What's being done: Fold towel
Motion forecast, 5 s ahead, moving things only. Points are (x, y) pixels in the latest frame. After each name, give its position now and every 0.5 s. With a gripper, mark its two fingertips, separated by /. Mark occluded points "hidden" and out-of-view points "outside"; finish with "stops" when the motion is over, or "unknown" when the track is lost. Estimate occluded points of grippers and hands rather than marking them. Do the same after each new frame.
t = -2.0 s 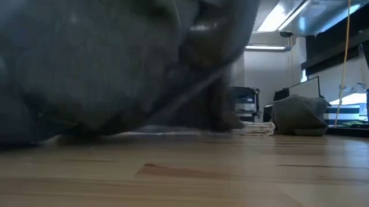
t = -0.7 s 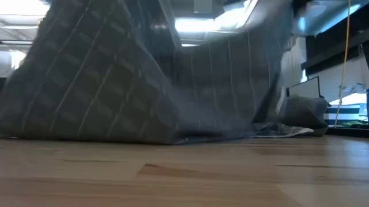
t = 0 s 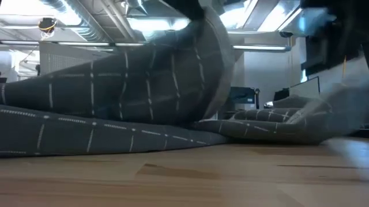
gray checked towel: (159, 103) (159, 105) (160, 108) (161, 110) (161, 113) (161, 115) (161, 116) (179, 101) (206, 79) (223, 73) (216, 80)
robot's left gripper: (203, 20)/(203, 20) (213, 33)/(213, 33) (217, 31)/(217, 31) (143, 18)/(146, 15) (29, 87)/(28, 91) (1, 114)/(1, 116) outside (25, 106)/(25, 106) outside outside outside
robot's right gripper: (339, 53)/(321, 65) (224, 22)/(222, 41) (209, 43)/(209, 44) (234, 69)/(234, 69) (238, 75)/(238, 75) (240, 93)/(240, 93) (239, 92)/(239, 92) (243, 49)/(243, 49) outside outside outside

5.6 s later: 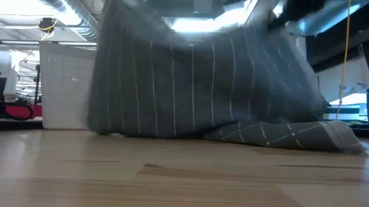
gray checked towel: (208, 87) (194, 102) (181, 117) (173, 125) (173, 125) (173, 125) (188, 109) (207, 90) (224, 74) (240, 64) (225, 53)
robot's left gripper: outside (104, 57)/(104, 57) (102, 75)/(101, 75) (102, 74)/(102, 74) (104, 73)/(104, 73) (104, 73)/(104, 73) (104, 73)/(104, 73) (128, 30)/(128, 29) outside outside outside
robot's right gripper: (268, 32)/(268, 32) (282, 100)/(281, 100) (349, 133)/(332, 132) (318, 81)/(310, 82) (292, 97)/(296, 99) (290, 91)/(294, 96) (292, 115)/(294, 115) (271, 38)/(271, 38) outside outside outside

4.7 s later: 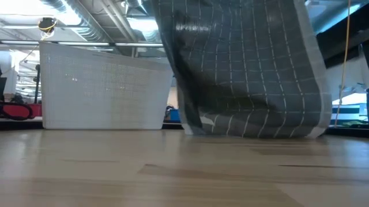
gray checked towel: (247, 60) (210, 49) (224, 58) (233, 66) (228, 66) (208, 58) (189, 49) (191, 57) (189, 63) (188, 69) (184, 89)

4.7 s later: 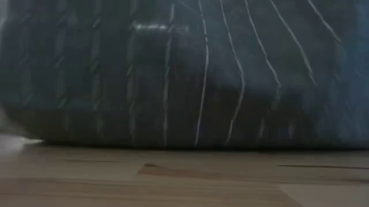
gray checked towel: (187, 72) (182, 101) (176, 129) (176, 145) (184, 138) (187, 134) (187, 137) (188, 139) (190, 143) (187, 147) (164, 155)
robot's left gripper: outside outside outside (78, 55)/(78, 54) (97, 56)/(97, 56) (101, 82)/(102, 82) (106, 94)/(107, 95) (107, 102)/(110, 103) (110, 104)/(114, 103) (60, 149)/(55, 151) (76, 115)/(78, 117)
robot's right gripper: outside outside outside (340, 86)/(340, 86) (313, 66)/(313, 66) (301, 108)/(301, 108) (292, 120)/(292, 120) (287, 126)/(291, 123) (297, 116)/(299, 105) (320, 151)/(309, 146) (312, 89)/(291, 101)

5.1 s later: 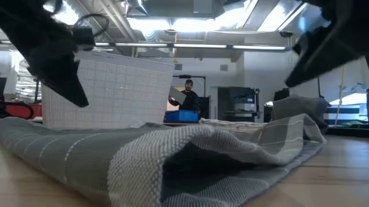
gray checked towel: (159, 155) (164, 158) (177, 158) (187, 158) stops
robot's left gripper: (84, 106)/(87, 106) (54, 139)/(57, 137) (15, 144)/(14, 115) (115, 77)/(116, 68) (65, 147)/(67, 143) (97, 76)/(100, 74) (83, 125)/(87, 123) (91, 125)/(94, 119) (92, 130)/(94, 127) (93, 118)/(93, 117) (95, 117)/(95, 117)
robot's right gripper: (302, 75)/(286, 85) (308, 136)/(296, 130) (361, 144)/(334, 130) (300, 118)/(285, 115) (348, 161)/(310, 147) (301, 97)/(284, 90) (316, 138)/(302, 130) (311, 135)/(298, 127) (311, 120)/(299, 114) (330, 115)/(331, 117) (327, 128)/(334, 135)

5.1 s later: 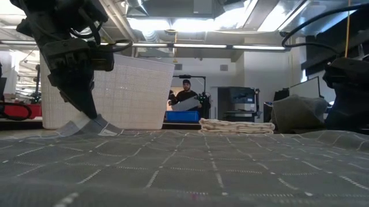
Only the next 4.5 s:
gray checked towel: (187, 160) (187, 160) (187, 159) (189, 155) (191, 143) (196, 140) (195, 143) (194, 146) (190, 153) (186, 159)
robot's left gripper: (95, 117)/(95, 117) (95, 117)/(95, 117) (95, 117)/(95, 117) (98, 106)/(98, 106) (113, 79)/(113, 79) (117, 97)/(117, 97) (121, 101)/(124, 103) (117, 106)/(118, 105) (55, 142)/(54, 144) (63, 101)/(54, 94)
robot's right gripper: (327, 128)/(334, 135) (331, 132)/(337, 139) (329, 125)/(331, 132) (323, 106)/(323, 107) (311, 84)/(311, 84) (311, 106)/(311, 106) (313, 124)/(315, 119) (322, 111)/(320, 104) (344, 149)/(327, 146) (317, 117)/(300, 114)

